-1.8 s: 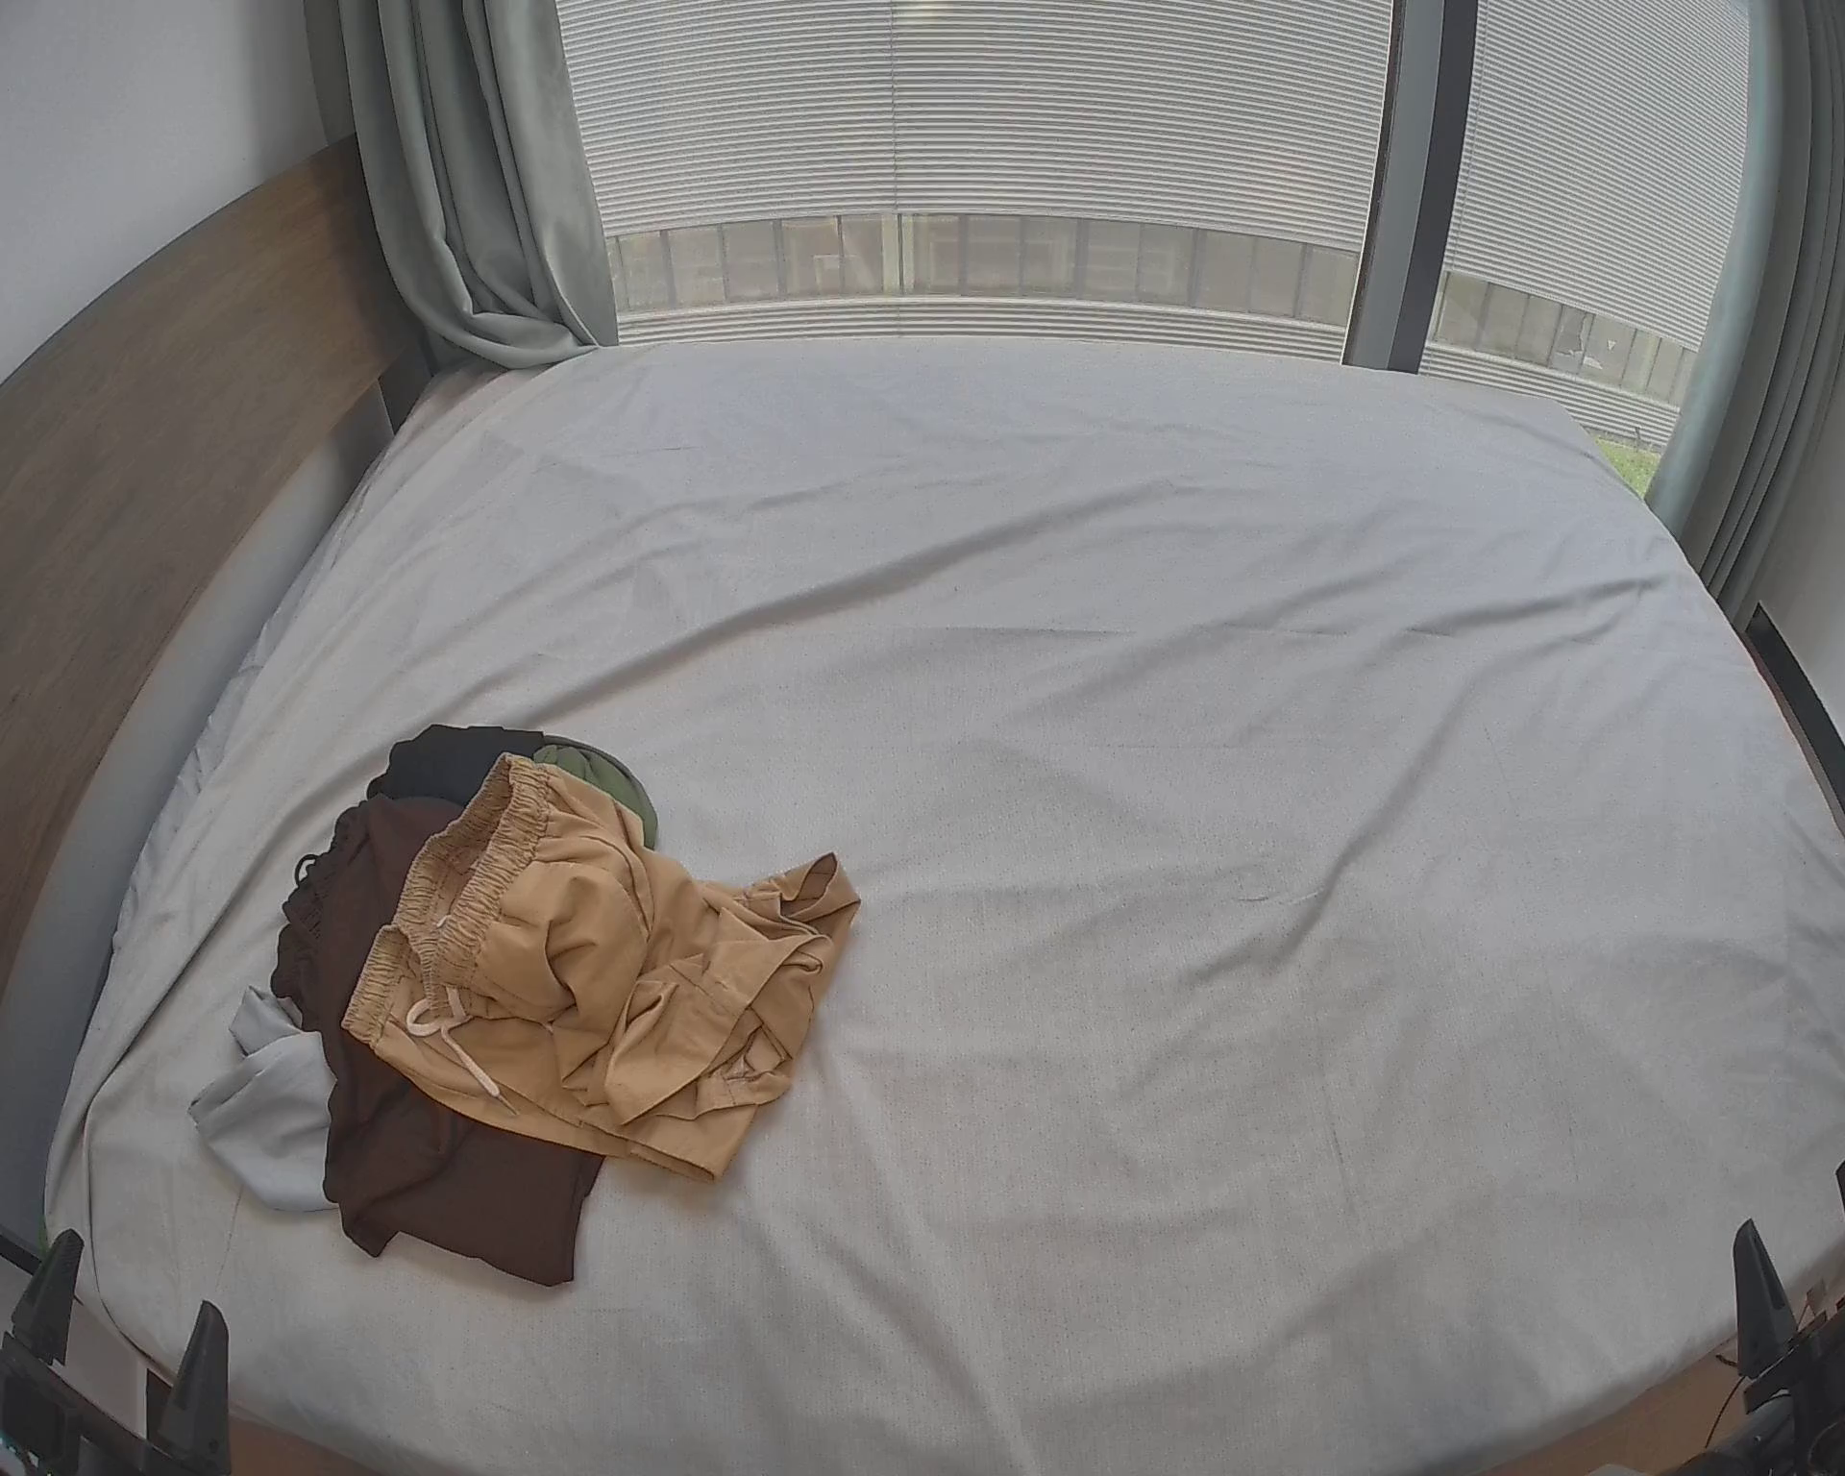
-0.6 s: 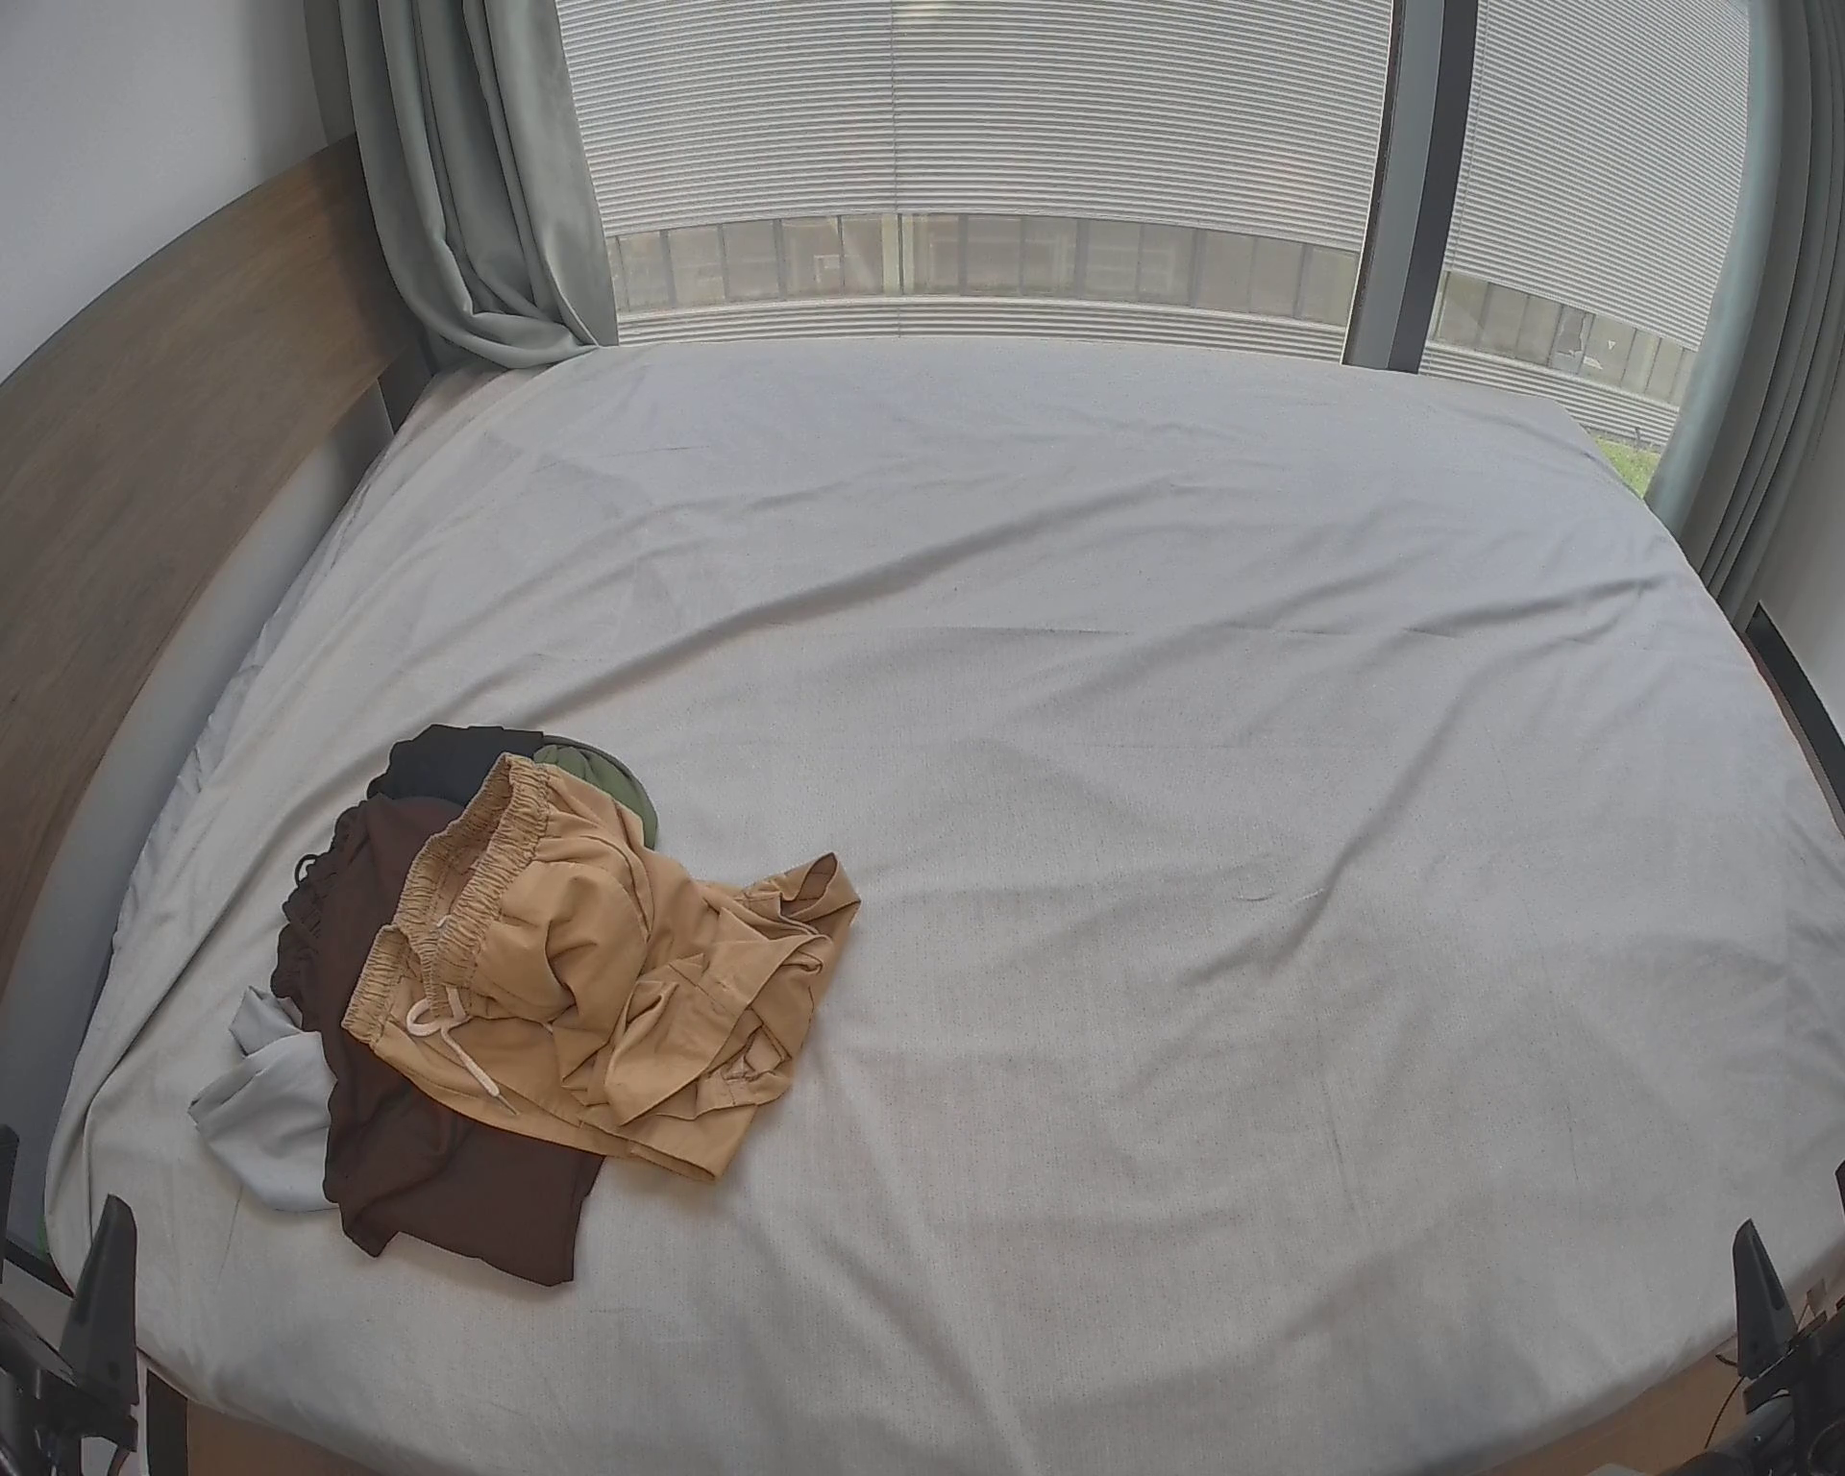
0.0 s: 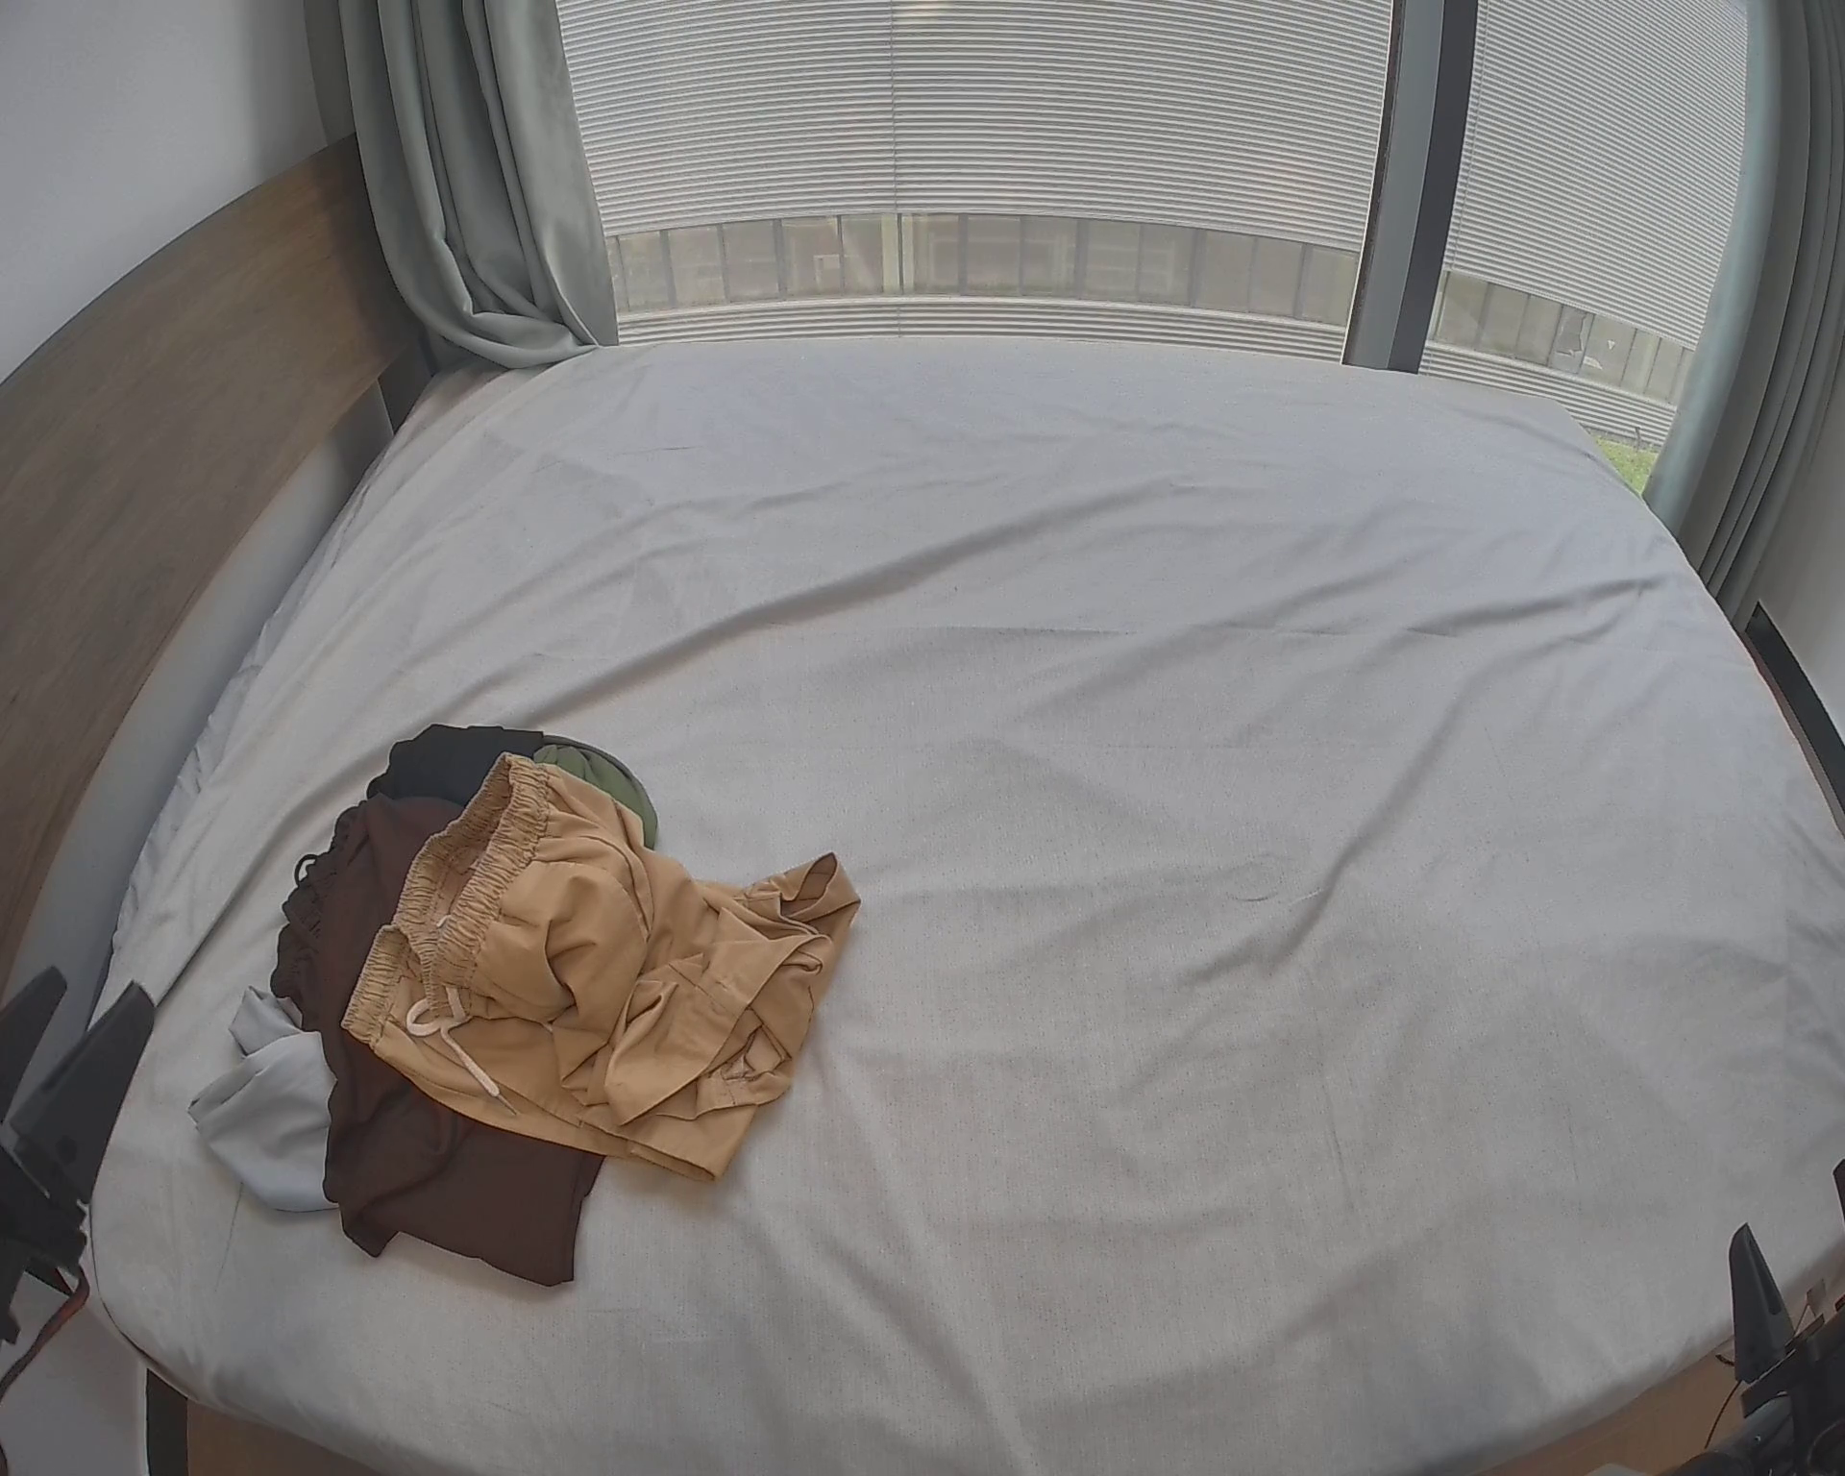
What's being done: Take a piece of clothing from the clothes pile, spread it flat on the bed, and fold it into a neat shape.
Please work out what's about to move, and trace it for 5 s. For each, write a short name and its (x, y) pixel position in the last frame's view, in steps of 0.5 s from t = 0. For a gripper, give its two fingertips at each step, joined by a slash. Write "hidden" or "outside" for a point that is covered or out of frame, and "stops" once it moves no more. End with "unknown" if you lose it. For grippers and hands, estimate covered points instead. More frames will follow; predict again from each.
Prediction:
robot's left gripper: (58, 974)/(137, 997) (137, 796)/(235, 774) (225, 708)/(335, 678) (288, 773)/(379, 741) (337, 793)/(420, 747) (369, 824)/(448, 780) (412, 821)/(489, 775) (463, 832)/(540, 786) (509, 836)/(591, 793) (468, 818)/(547, 772) (506, 816)/(586, 774)

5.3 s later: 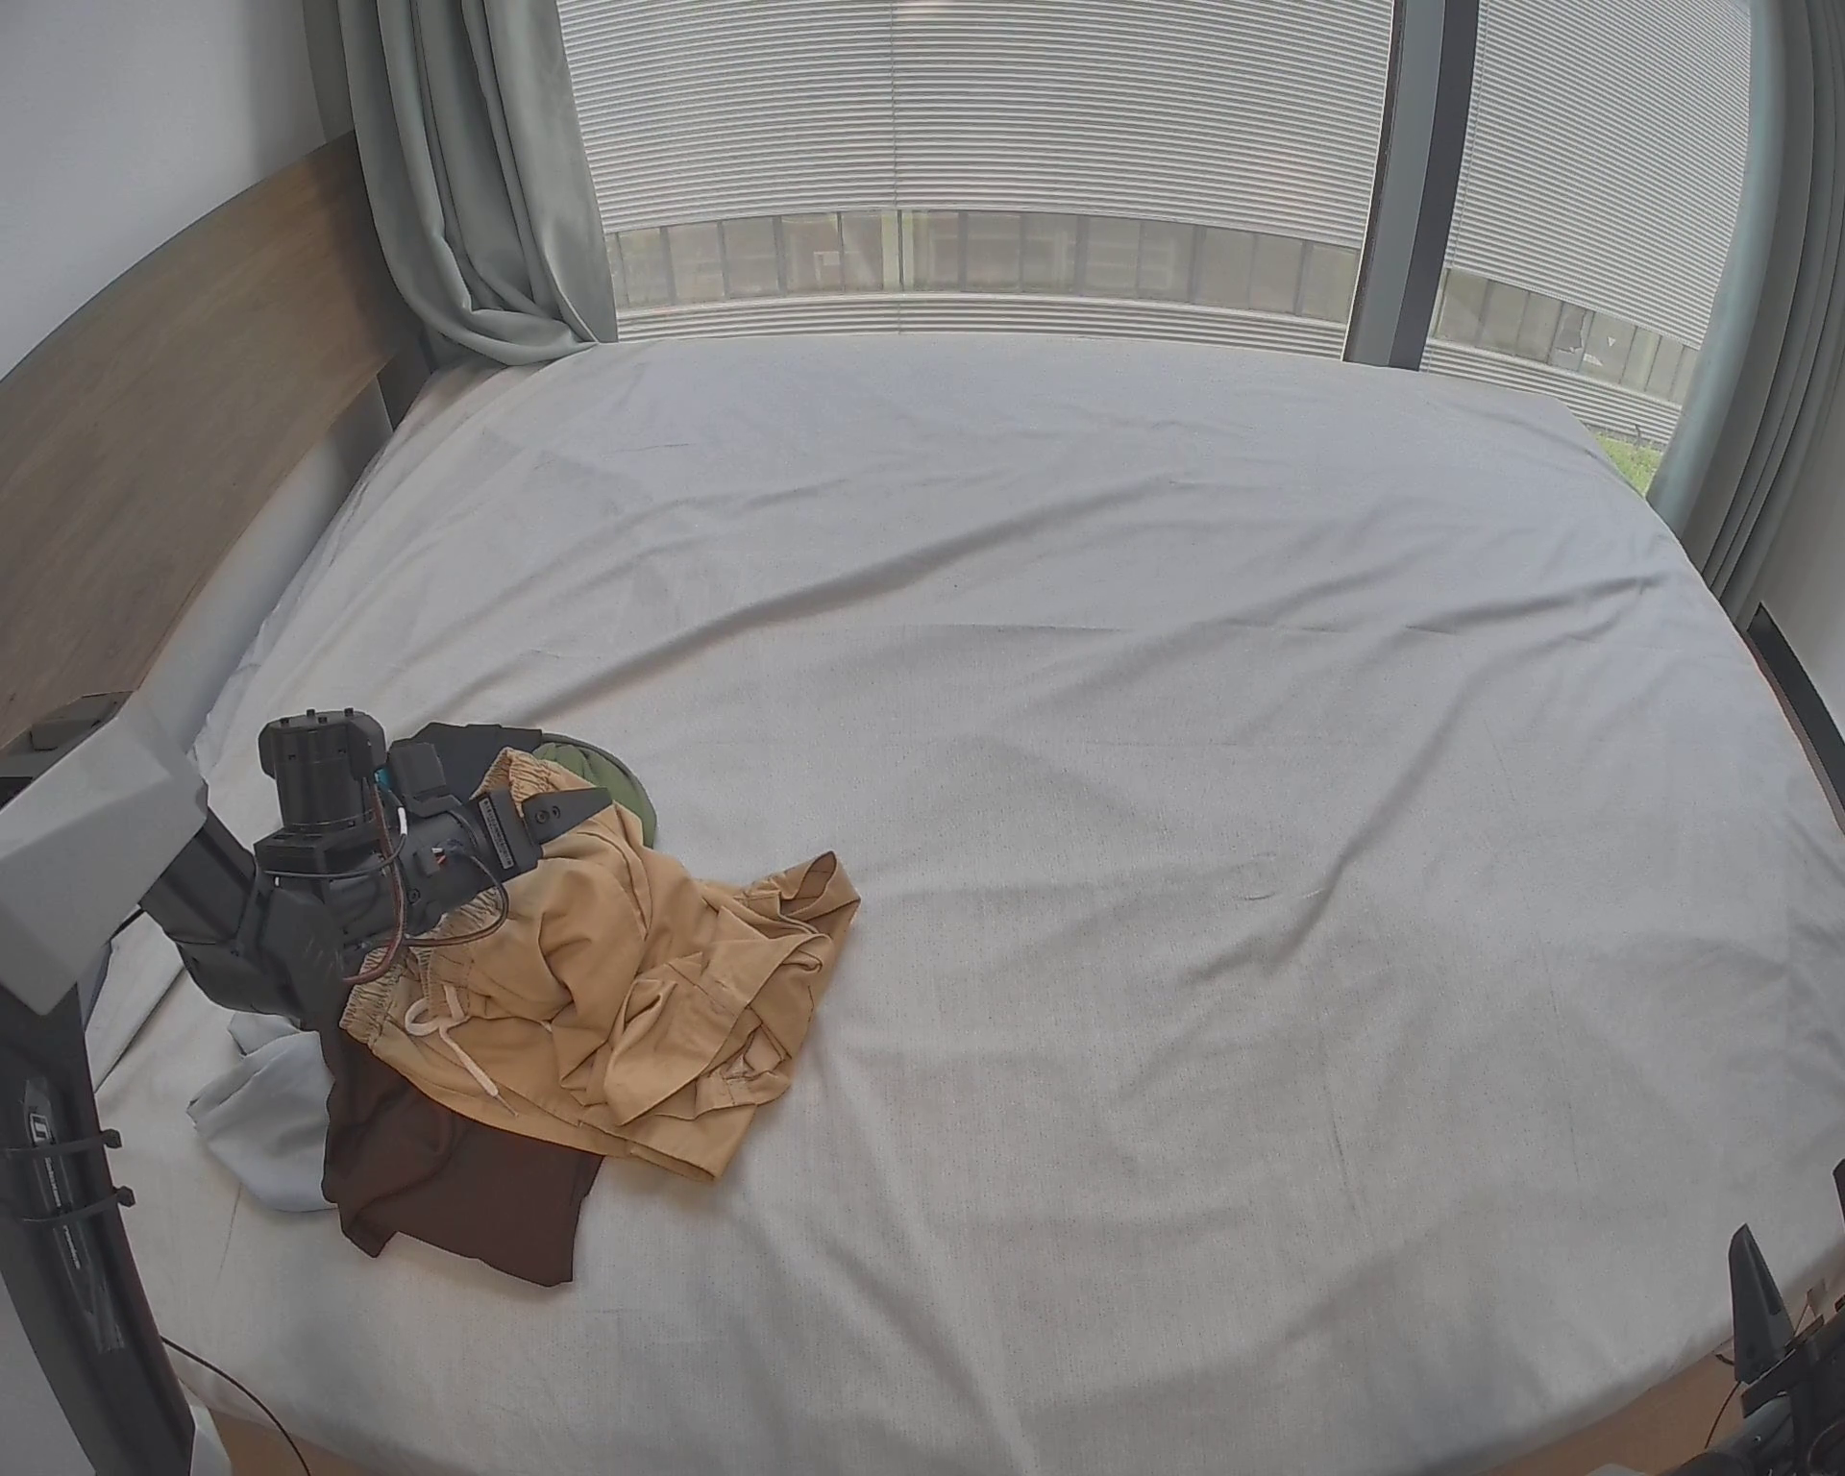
tan drawstring shorts: (591, 974) (594, 977) (594, 974) (595, 958) (614, 947) (637, 939) (692, 937) (766, 904) (879, 871) (1046, 849) (1205, 841)
robot's left gripper: (523, 834)/(604, 795) (566, 834)/(574, 830) (553, 796)/(556, 792) (512, 729)/(514, 722) (514, 684)/(515, 678) (565, 692)/(566, 688) (658, 666)/(661, 661) (787, 597)/(791, 591) (923, 504)/(926, 495) (1092, 438)/(1096, 426) (1311, 397)/(1315, 384)

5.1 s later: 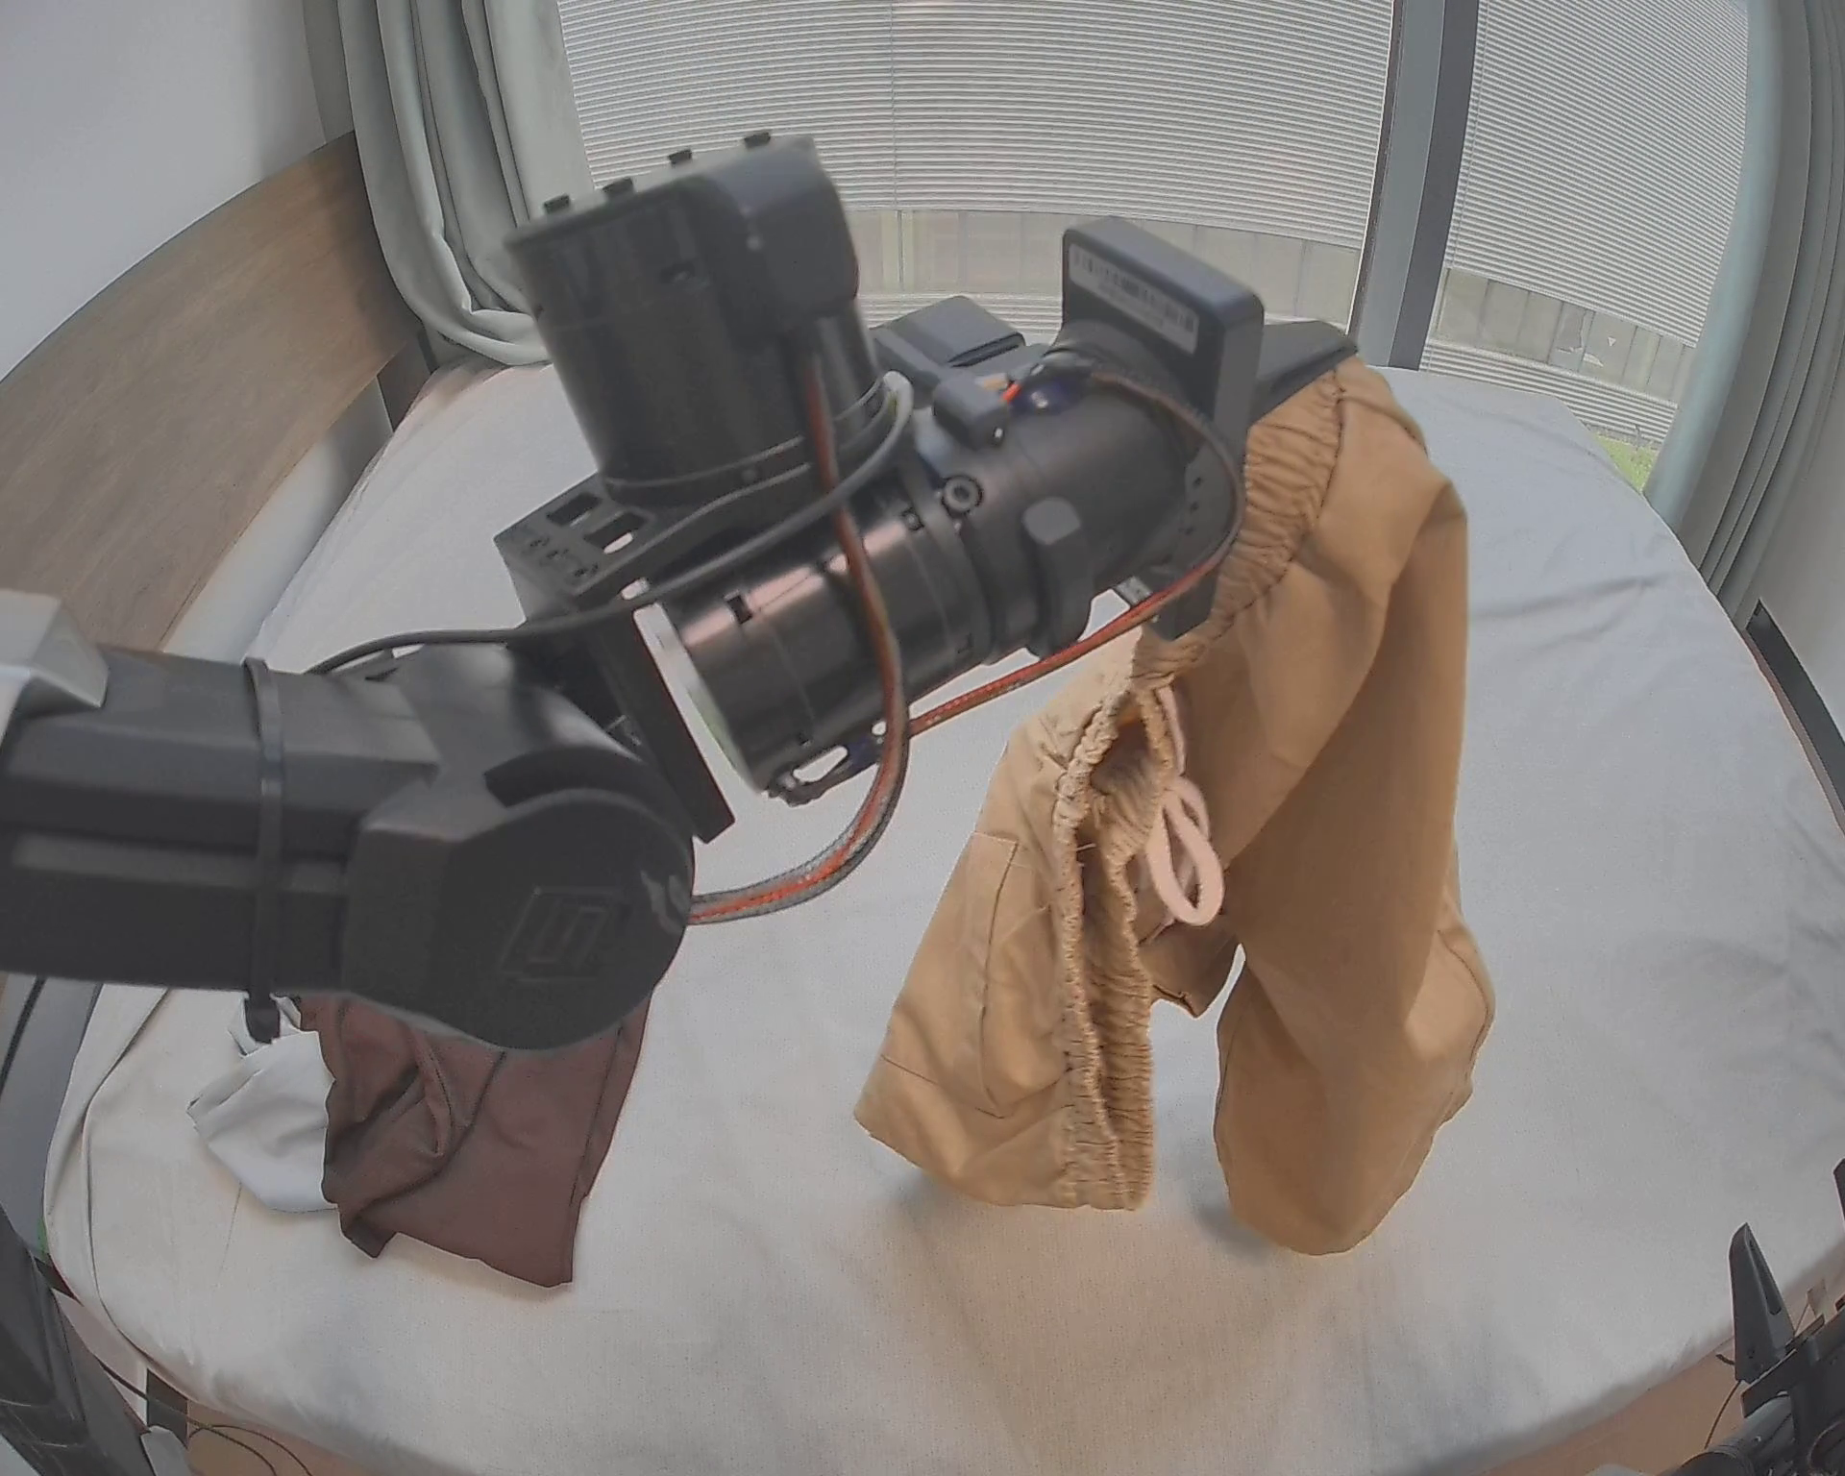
tan drawstring shorts: (1237, 839) (1109, 875) (982, 911) (918, 949) (908, 966) stops
robot's left gripper: (1339, 346)/(1342, 332) (1085, 445)/(1087, 433) (824, 598)/(826, 590) (702, 711)/(705, 706) (627, 776)/(631, 773) (626, 798)/(630, 796) stops
robot's right gripper: (1749, 1220)/(1843, 1160) (1749, 1221)/(1843, 1160) (1749, 1220)/(1843, 1160) (1749, 1220)/(1843, 1160) (1749, 1221)/(1843, 1160) (1755, 1214)/(1843, 1160) outside outside (1635, 687)/(1671, 689) (1462, 743)/(1524, 764) (1351, 814)/(1424, 836)

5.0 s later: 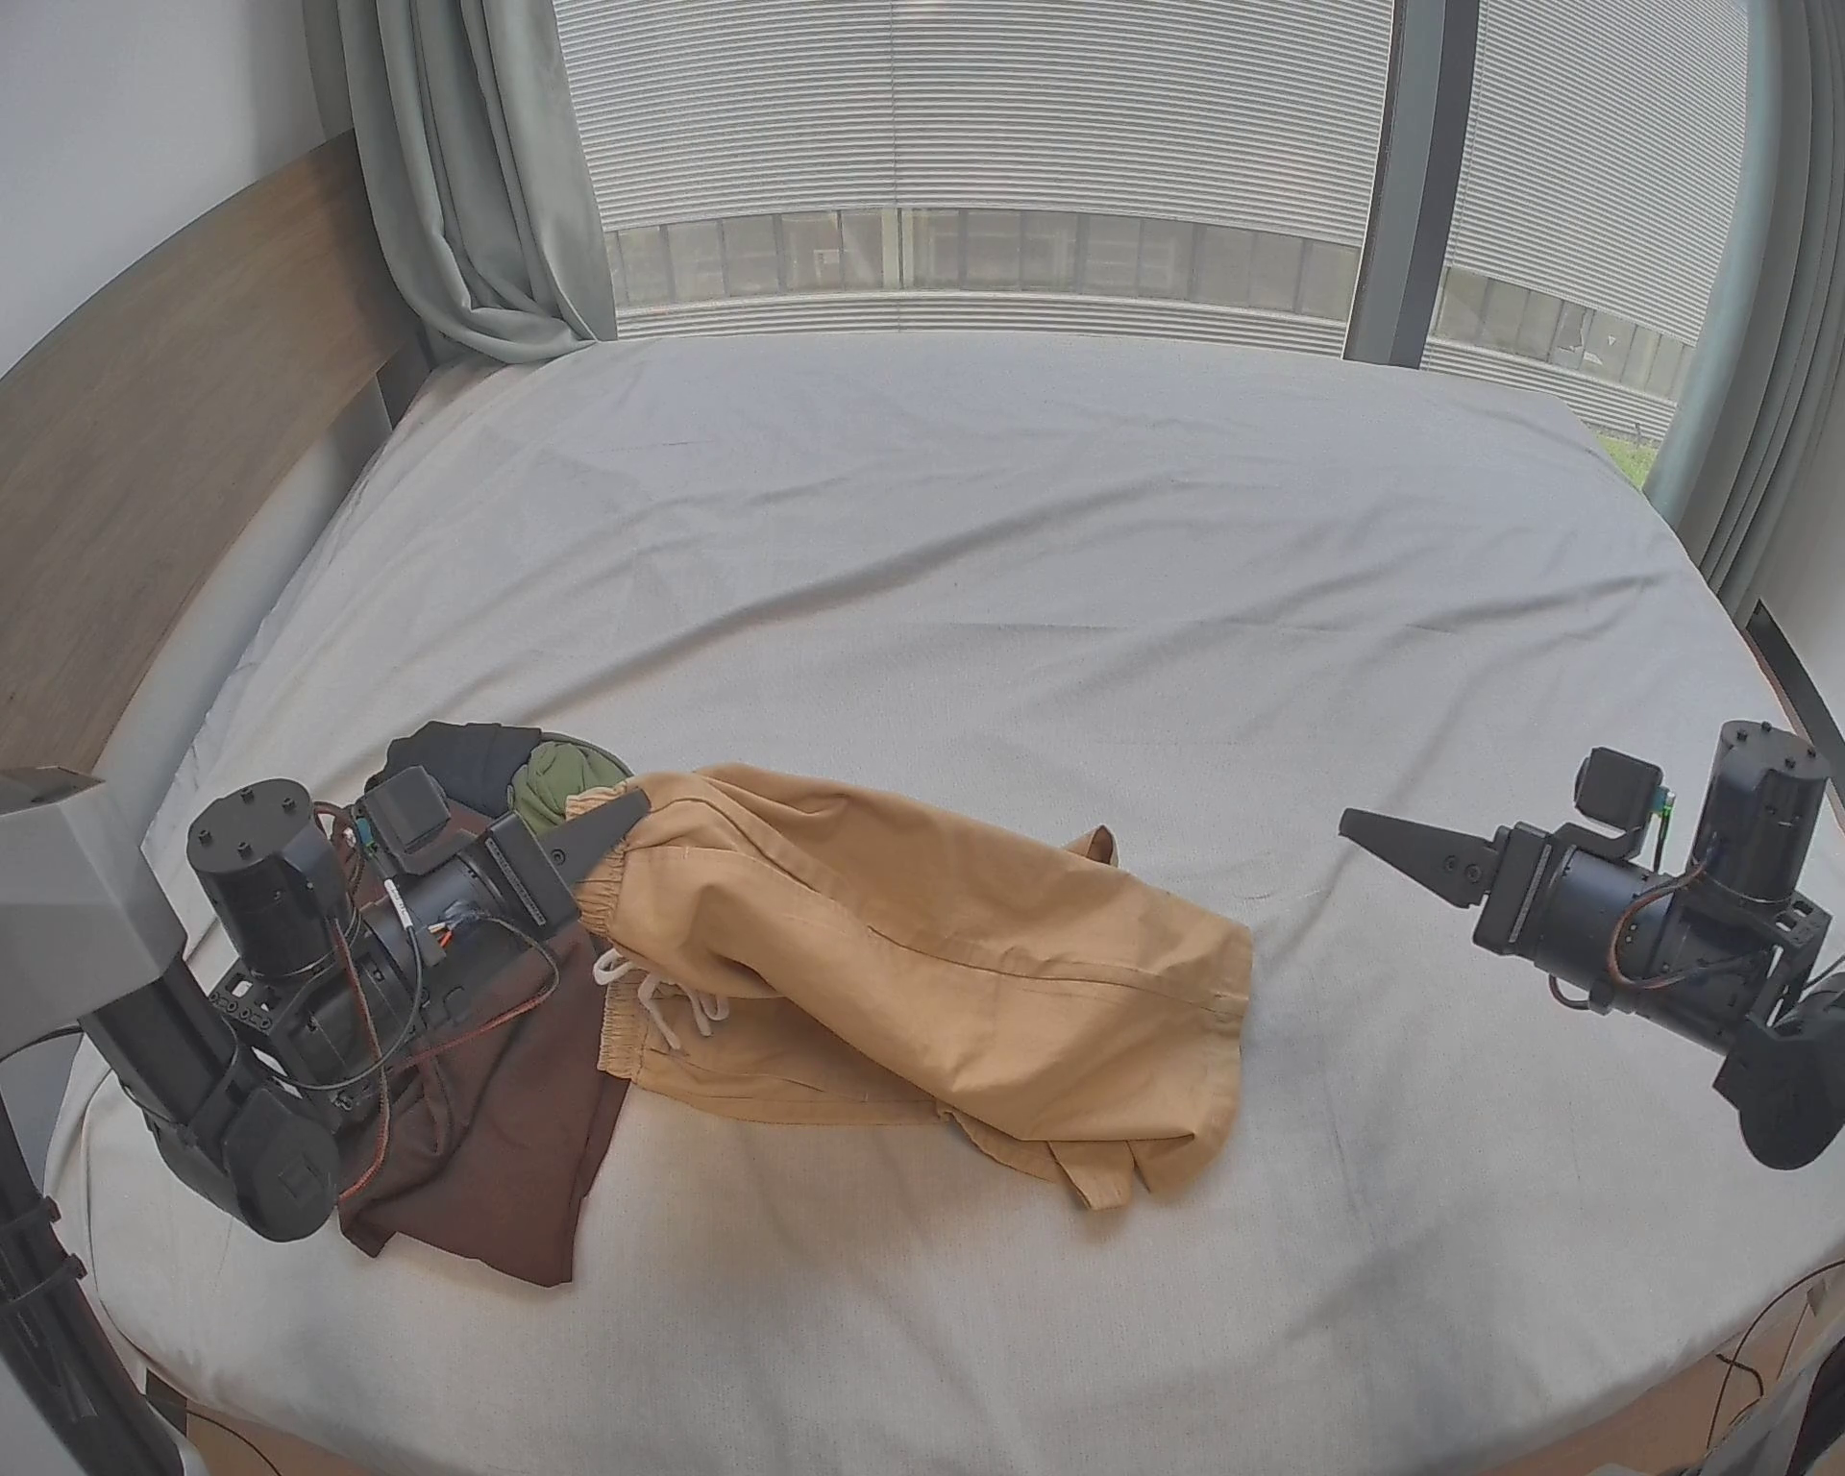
robot's right gripper: (1351, 814)/(1424, 836) (1274, 889)/(1346, 916) (1242, 949)/(1315, 975) (1215, 971)/(1290, 996) (1166, 980)/(1241, 1003) (1147, 967)/(1214, 994) (1203, 992)/(1207, 994) (1232, 1013)/(1234, 1014) (1188, 986)/(1230, 1010) (1136, 995)/(1188, 1017) (1172, 1013)/(1174, 1014)

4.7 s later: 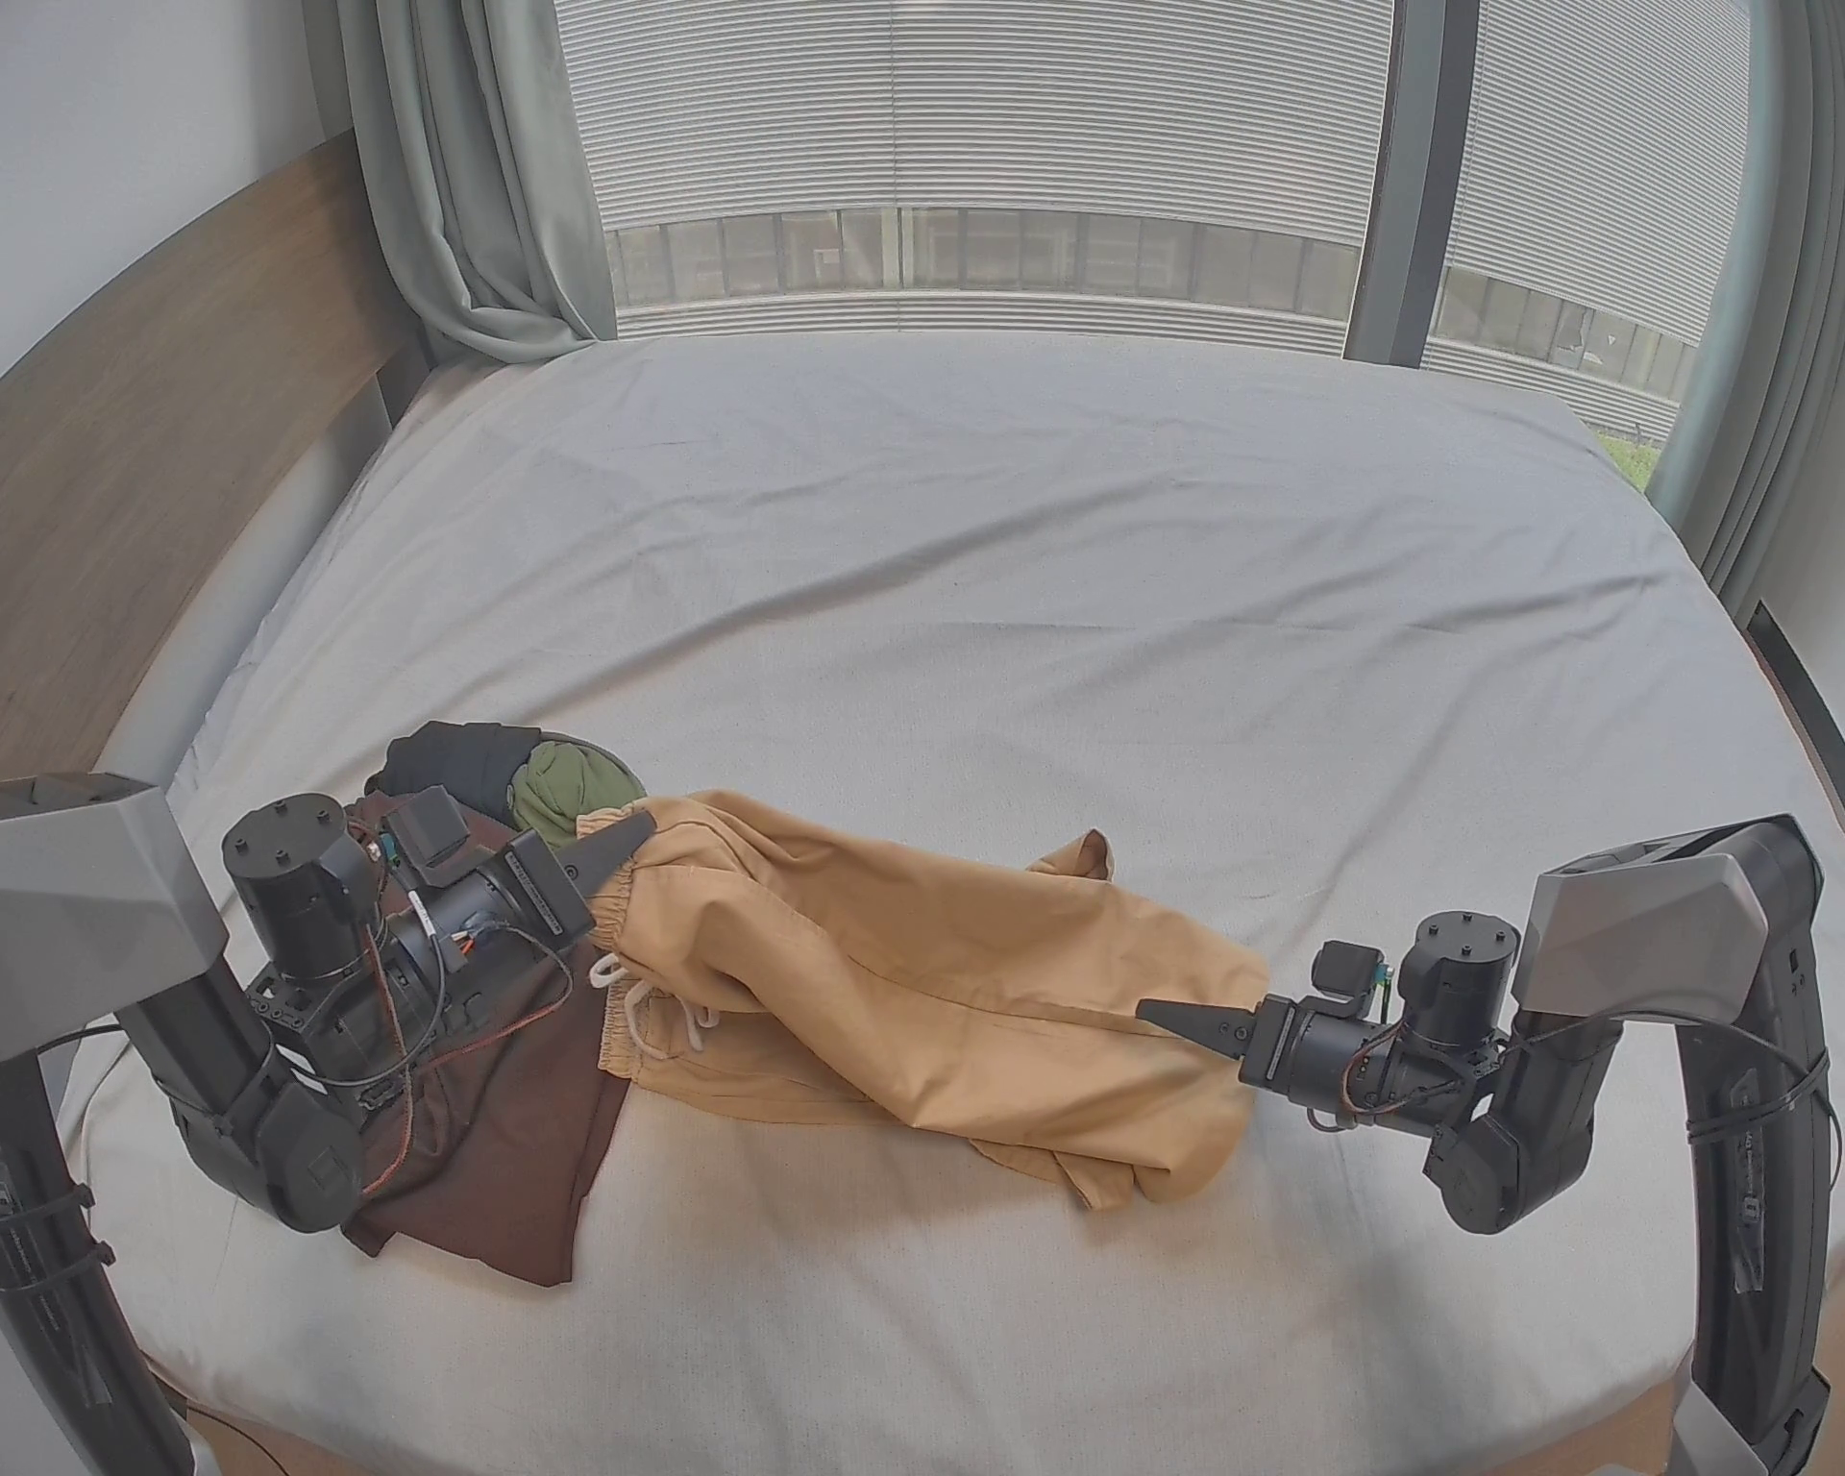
tan drawstring shorts: (917, 997) (933, 972) (950, 946) (972, 920) (993, 893) (1008, 873) (1004, 869) (988, 859) (973, 855) (962, 857) (952, 858)
robot's left gripper: (642, 822)/(647, 819) (644, 811)/(648, 808) (645, 789)/(649, 787) (640, 784)/(643, 781) (627, 763)/(631, 761) (597, 763)/(600, 761) (577, 746)/(580, 744) (560, 689)/(562, 686) (574, 662)/(578, 660) (587, 659)/(591, 656) (614, 647)/(617, 644)
robot's right gripper: (1143, 1001)/(1185, 1019) (1188, 983)/(1190, 984) (1254, 870)/(1256, 871) (1334, 763)/(1335, 765) (1403, 688)/(1403, 690) (1494, 635)/(1494, 637) (1501, 646)/(1501, 648) (1466, 648)/(1466, 650) (1415, 635)/(1416, 637) (1378, 633)/(1379, 635) (1334, 628)/(1336, 630)

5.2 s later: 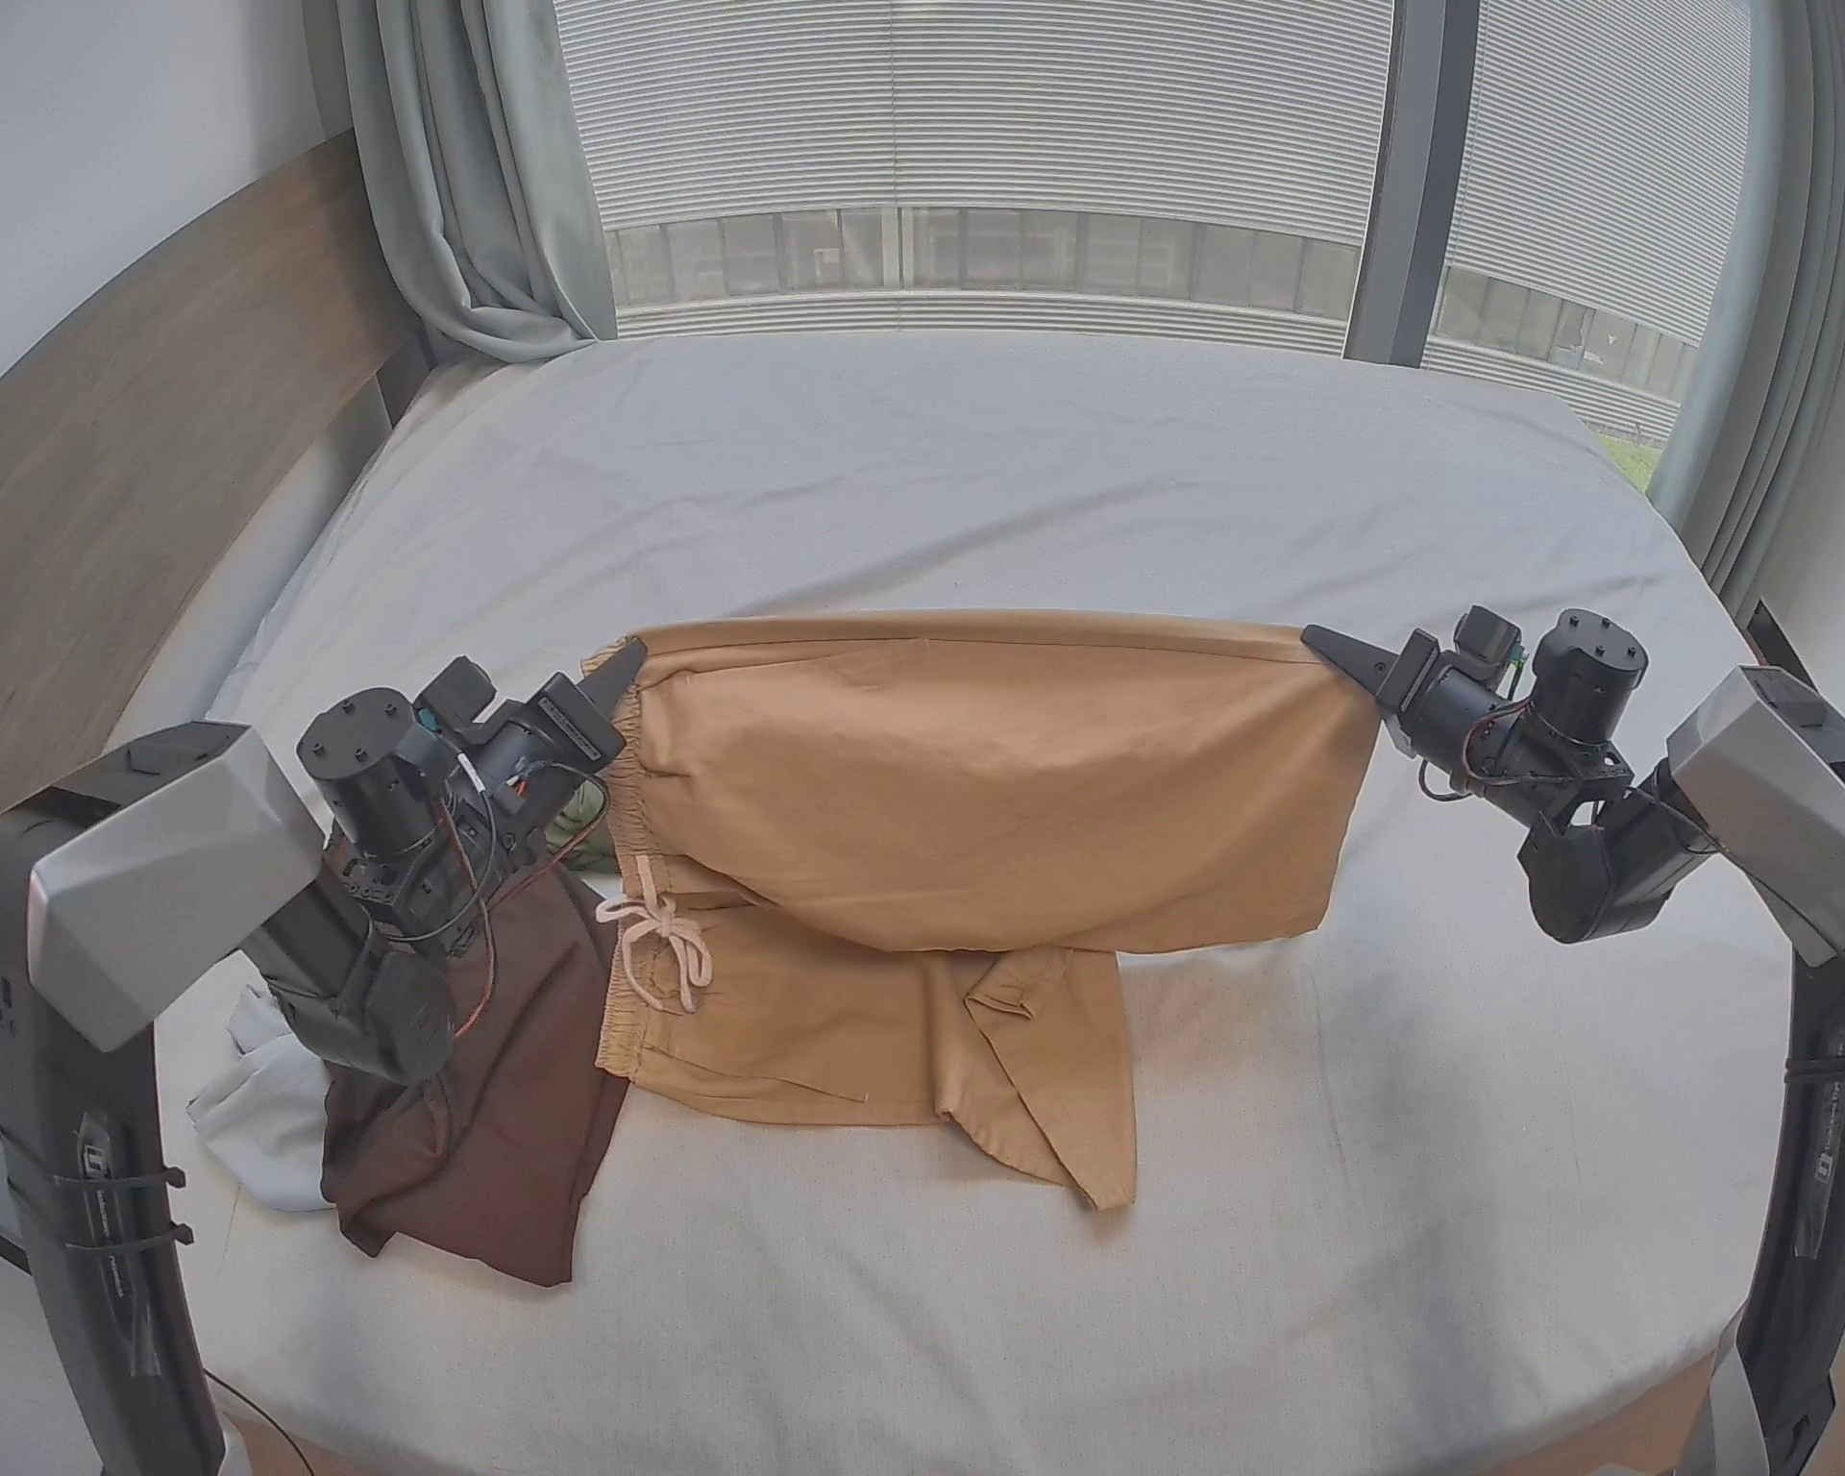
tan drawstring shorts: (949, 859) (947, 863) (938, 875) (925, 896) (924, 910) (923, 923) stops
robot's left gripper: (626, 649)/(629, 646) (643, 648)/(647, 645) (647, 648)/(650, 645) (601, 658)/(664, 593) (561, 732)/(638, 675) (545, 811)/(622, 765) (532, 855)/(615, 826) stops
robot's right gripper: (1316, 631)/(1317, 633) (1294, 633)/(1295, 636) (1282, 629)/(1284, 632) (1260, 597)/(1299, 645) (1140, 759)/(1199, 789) (1056, 862)/(1130, 873) (1016, 961)/(1104, 966) (975, 966)/(1070, 974) (965, 973)/(1059, 987) (1025, 987)/(1030, 988) (1164, 937)/(1169, 938)

